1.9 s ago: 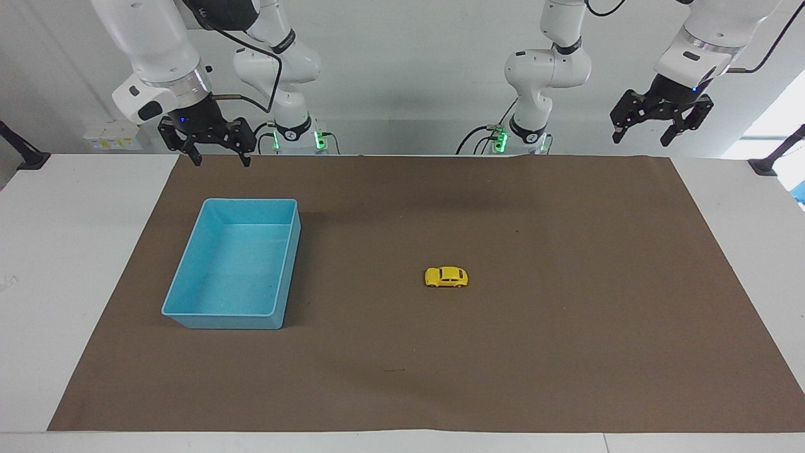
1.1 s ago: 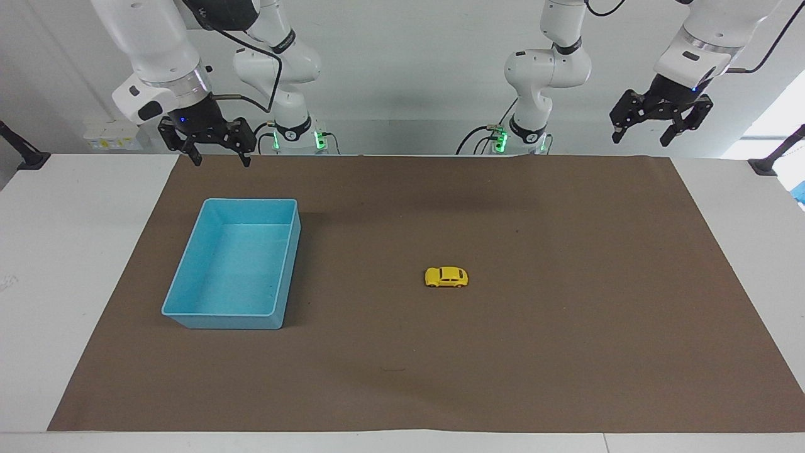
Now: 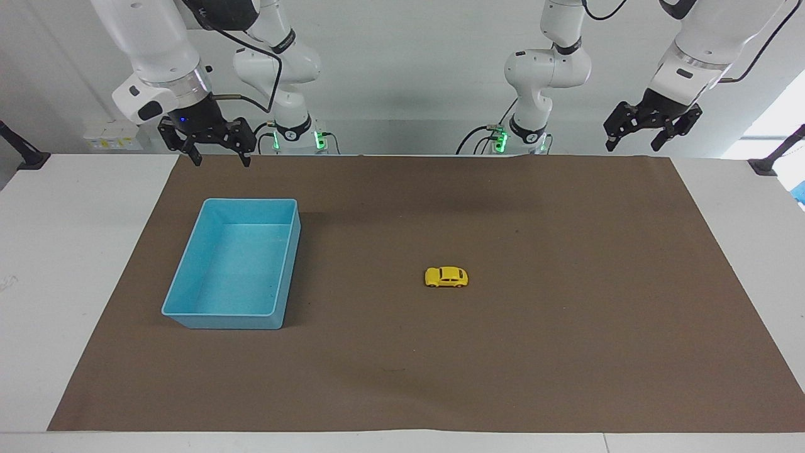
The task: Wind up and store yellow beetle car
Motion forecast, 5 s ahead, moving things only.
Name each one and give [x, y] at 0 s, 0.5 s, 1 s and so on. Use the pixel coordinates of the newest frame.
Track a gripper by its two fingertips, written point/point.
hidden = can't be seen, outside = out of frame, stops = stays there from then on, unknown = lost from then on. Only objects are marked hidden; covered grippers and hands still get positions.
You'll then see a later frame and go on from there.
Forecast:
robot's left gripper: [613, 148]/[655, 147] [610, 154]/[647, 145] [599, 168]/[621, 148] [573, 190]/[582, 162] [555, 211]/[551, 181] [525, 246]/[510, 215] [487, 263]/[472, 233] [474, 274]/[460, 246] [458, 293]/[444, 265] [456, 293]/[444, 265] [453, 289]/[447, 272]

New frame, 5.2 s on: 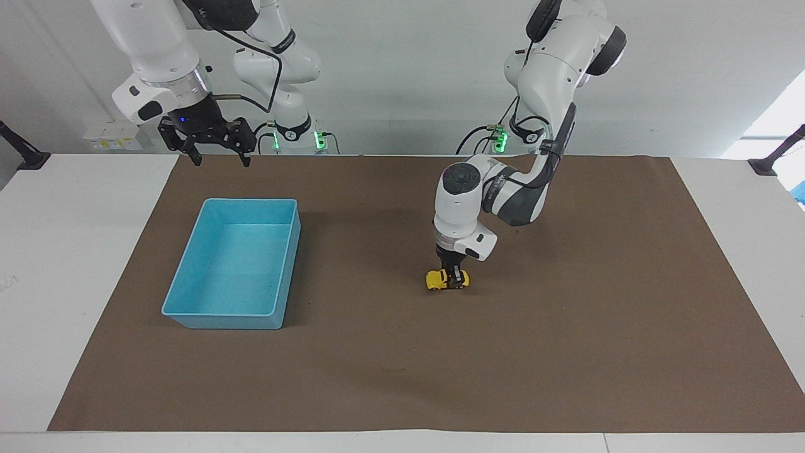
yellow toy beetle car: [448, 279] [454, 280] [480, 281] [502, 283] [494, 283] [421, 284] [337, 287] [314, 287] stops
robot's left gripper: [453, 288]/[448, 273] [458, 288]/[454, 274] [485, 290]/[480, 275] [511, 291]/[505, 277] [518, 302]/[509, 278] [522, 301]/[509, 271] [521, 297]/[509, 267] [528, 293]/[521, 262] [544, 275]/[552, 247] [557, 258]/[580, 236] [580, 236]/[614, 222]

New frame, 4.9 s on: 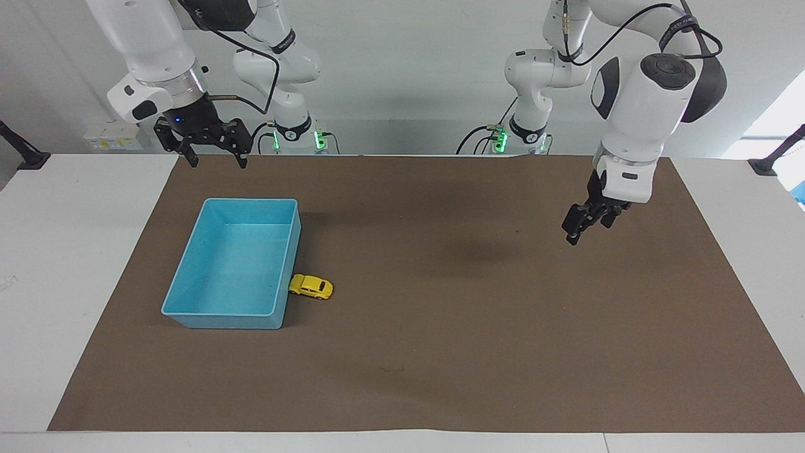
robot's left gripper: [575, 242]/[606, 226] [597, 220]/[636, 212] [619, 196]/[661, 190] [620, 168]/[664, 163] [620, 155]/[664, 153] stops
robot's right gripper: [196, 163]/[242, 165] [204, 165]/[248, 170] [241, 172]/[276, 186] [268, 174]/[291, 199] [295, 197]/[306, 229] [305, 223]/[305, 257] [308, 244]/[302, 278] [309, 261]/[303, 293] [313, 270]/[306, 300] [314, 273]/[307, 301] [316, 281]/[312, 296]

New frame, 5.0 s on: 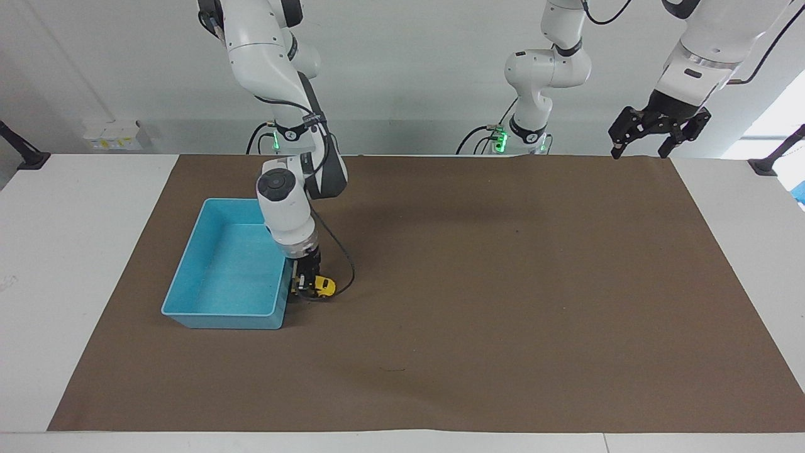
yellow toy beetle car: [314, 286] [318, 281] [318, 268] [319, 247] [316, 226] [311, 215] [280, 214] [243, 218] [228, 224] [232, 238] [238, 255]
robot's right gripper: [316, 281]/[313, 296] [320, 277]/[317, 292] [321, 262]/[318, 278] [320, 240]/[320, 256] [314, 220]/[320, 234] [309, 208]/[321, 219] [281, 206]/[298, 212] [242, 211]/[261, 213] [224, 213]/[244, 215] [228, 233]/[247, 234] [233, 249]/[251, 250]

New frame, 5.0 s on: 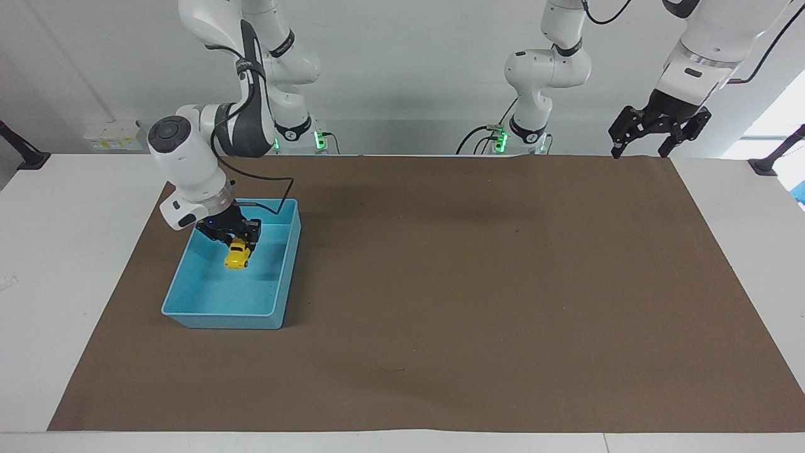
robot's right gripper: [233, 247]/[251, 248] [238, 253]/[255, 254] [237, 257]/[254, 258] [239, 258]/[256, 258] [226, 255]/[261, 255] [210, 245]/[249, 245] [193, 222]/[235, 223] [186, 182]/[230, 183] [180, 156]/[225, 157] stops

